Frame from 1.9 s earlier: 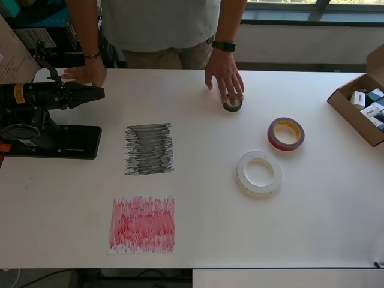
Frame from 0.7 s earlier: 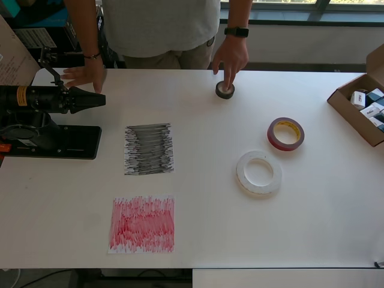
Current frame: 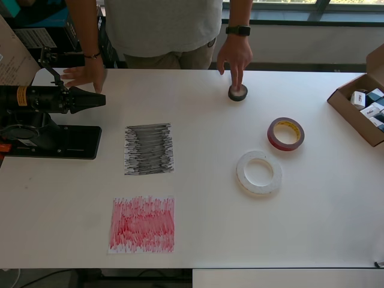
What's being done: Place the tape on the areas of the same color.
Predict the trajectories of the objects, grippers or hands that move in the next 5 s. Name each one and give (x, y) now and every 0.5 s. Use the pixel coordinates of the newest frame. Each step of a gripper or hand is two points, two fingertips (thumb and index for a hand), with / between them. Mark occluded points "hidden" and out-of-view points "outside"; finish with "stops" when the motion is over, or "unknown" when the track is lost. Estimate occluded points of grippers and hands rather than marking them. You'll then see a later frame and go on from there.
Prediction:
black tape roll: (238, 92) (244, 91) (238, 89) (235, 88) (237, 90) (237, 91) (235, 92) (234, 92) (229, 95) (223, 98) (223, 98)
hand on the left: (99, 92)/(65, 85) (99, 92)/(65, 85) (99, 92)/(65, 85) (99, 92)/(65, 85) (99, 92)/(65, 85) (100, 92)/(65, 85) (100, 92)/(65, 85) (100, 92)/(65, 85) (101, 86)/(71, 81) (107, 53)/(103, 59) (131, 65)/(125, 70)
hand on the right: (222, 74)/(235, 91) (227, 76)/(244, 89) (222, 75)/(234, 90) (222, 75)/(231, 88) (224, 79)/(236, 87) (224, 79)/(237, 89) (223, 76)/(232, 87) (221, 73)/(228, 83) (212, 68)/(219, 80) (191, 50)/(194, 57) (240, 77)/(242, 82)
robot's right gripper: (106, 99)/(106, 99) (106, 99)/(106, 99) (106, 99)/(106, 99) (106, 99)/(106, 99) (106, 99)/(106, 99) (106, 99)/(106, 99) (106, 99)/(106, 99) (106, 99)/(106, 99) (106, 99)/(106, 99) (105, 99)/(105, 99) (98, 76)/(98, 76)

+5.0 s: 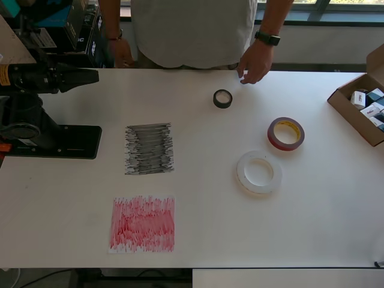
black tape roll: (223, 98) (223, 98) (223, 98) (223, 98) (223, 98) (223, 98) (222, 100) (222, 135) (223, 147) (226, 135) (229, 120)
hand on the left: (131, 65)/(125, 70) outside outside outside (247, 23)/(245, 36) (231, 28)/(230, 39) outside outside outside outside outside
hand on the right: (240, 77)/(242, 82) (262, 73)/(262, 78) (265, 62)/(266, 68) (283, 89)/(283, 96) (287, 108)/(298, 124) (261, 89)/(267, 100) (237, 80)/(229, 88) (239, 115)/(229, 130) (252, 76)/(249, 85) (251, 73)/(247, 83) (246, 83)/(240, 97)
robot's right gripper: (98, 76)/(98, 76) (114, 32)/(114, 32) outside outside (254, 26)/(254, 27) (212, 60)/(212, 60) (216, 78)/(216, 78) (225, 84)/(225, 84) (223, 102)/(223, 102) (229, 131)/(229, 131) (232, 127)/(233, 133)

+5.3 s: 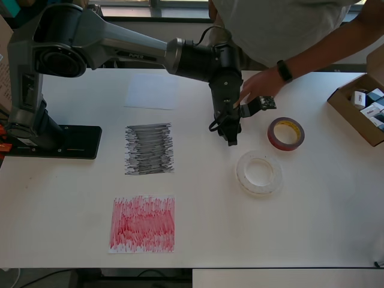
black tape roll: (230, 110) (237, 97) (243, 108) (257, 145) (259, 156) (259, 156) (259, 156) (259, 156) (259, 156) (258, 157) (256, 158)
hand on the left: (216, 19)/(214, 26) (215, 19)/(212, 25) outside outside (214, 21)/(212, 28) (200, 20)/(199, 26) (183, 18)/(181, 24) (174, 20)/(173, 25) (176, 26)/(176, 33) (182, 21)/(180, 28) (187, 13)/(184, 20)
hand on the right: (242, 89)/(235, 106) (249, 78)/(243, 90) (255, 90)/(249, 102) (261, 128)/(257, 139) (280, 79)/(282, 87) (282, 57)/(284, 62) (279, 47)/(281, 52) (272, 30)/(276, 37) (272, 33)/(275, 42) (276, 42)/(277, 51) (281, 52)/(281, 60)
robot's right gripper: (228, 129)/(230, 136) (225, 113)/(227, 119) (232, 83)/(233, 89) (234, 91)/(235, 97) (242, 107)/(242, 113) (251, 126)/(250, 133) (257, 143)/(255, 150) (256, 151)/(252, 157) (256, 151)/(251, 157) (255, 154)/(250, 160) (254, 156)/(249, 161)

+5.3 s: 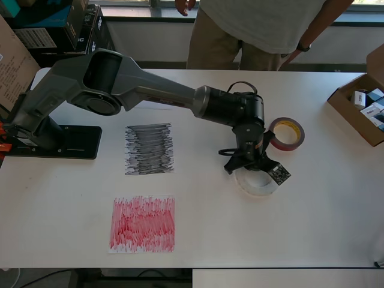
black tape roll: (256, 159) (255, 140) (240, 127) (200, 143) (160, 155) (153, 147) stops
hand on the left: (191, 8)/(186, 16) (200, 19)/(197, 25) (201, 24)/(198, 30) (203, 30)/(200, 36) (206, 39)/(203, 44) (204, 51)/(203, 57) (203, 50)/(202, 55) (204, 46)/(203, 52) (205, 47)/(204, 53) stops
hand on the right: (284, 58)/(283, 65) (291, 59)/(287, 66) (292, 61)/(287, 68) (296, 62)/(291, 68) (301, 66)/(296, 70) (304, 66)/(302, 71) stops
robot's right gripper: (253, 161)/(250, 164) (255, 141)/(253, 143) (247, 133)/(246, 136) (202, 145)/(202, 147) (159, 161)/(159, 163) (155, 149)/(156, 151) (153, 147)/(154, 149) (156, 150)/(157, 152) (154, 148)/(157, 151) (155, 145)/(160, 150) (164, 133)/(168, 139)

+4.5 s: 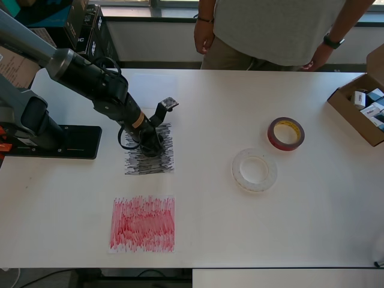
white tape roll: (254, 170) (254, 170) (254, 170) (254, 170) (254, 170) (254, 170) (254, 170) (254, 170) (254, 165) (253, 130) (211, 71)
hand on the left: (206, 48)/(205, 53) (207, 48)/(205, 53) (208, 47)/(206, 53) (208, 47)/(205, 53) (206, 48)/(204, 55) (204, 50)/(202, 56) (205, 50)/(203, 56) (207, 49)/(204, 55) (208, 49)/(205, 55) (209, 45)/(205, 52) (208, 39)/(204, 45)
robot's right gripper: (155, 145)/(160, 150) (164, 133)/(168, 139) (208, 114)/(209, 123) (262, 137)/(261, 147) (266, 154)/(263, 163) (248, 171)/(244, 179) (246, 170)/(241, 177) (243, 173)/(237, 179) (242, 174)/(238, 178) (246, 150)/(243, 155) (223, 75)/(225, 79)

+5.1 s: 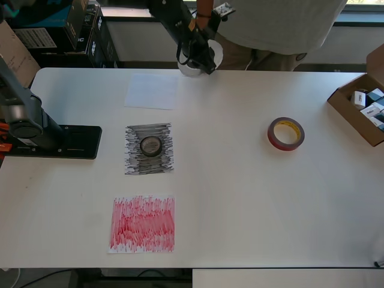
white tape roll: (200, 58) (183, 69) (167, 81) (153, 90) stops
hand on the left: (208, 37)/(204, 44) (184, 36)/(181, 43) (160, 35)/(158, 43) (141, 37)/(139, 44) (137, 50)/(138, 56) (133, 60)/(136, 66) (131, 58)/(134, 64) (131, 53)/(133, 58) stops
hand on the right: outside outside outside (242, 47)/(244, 52) (239, 42)/(242, 48) (236, 37)/(239, 43) (230, 33)/(231, 40) (230, 36)/(232, 43) (233, 33)/(235, 40) (238, 29)/(240, 36) outside
robot's right gripper: (210, 66)/(213, 70) (166, 84)/(169, 86) (155, 98)/(158, 100) (162, 92)/(165, 94) (161, 89)/(164, 92) (160, 92)/(163, 94) (160, 91)/(163, 94) (160, 92)/(164, 95) (189, 76)/(193, 81) (239, 56)/(240, 65) (289, 84)/(290, 93)

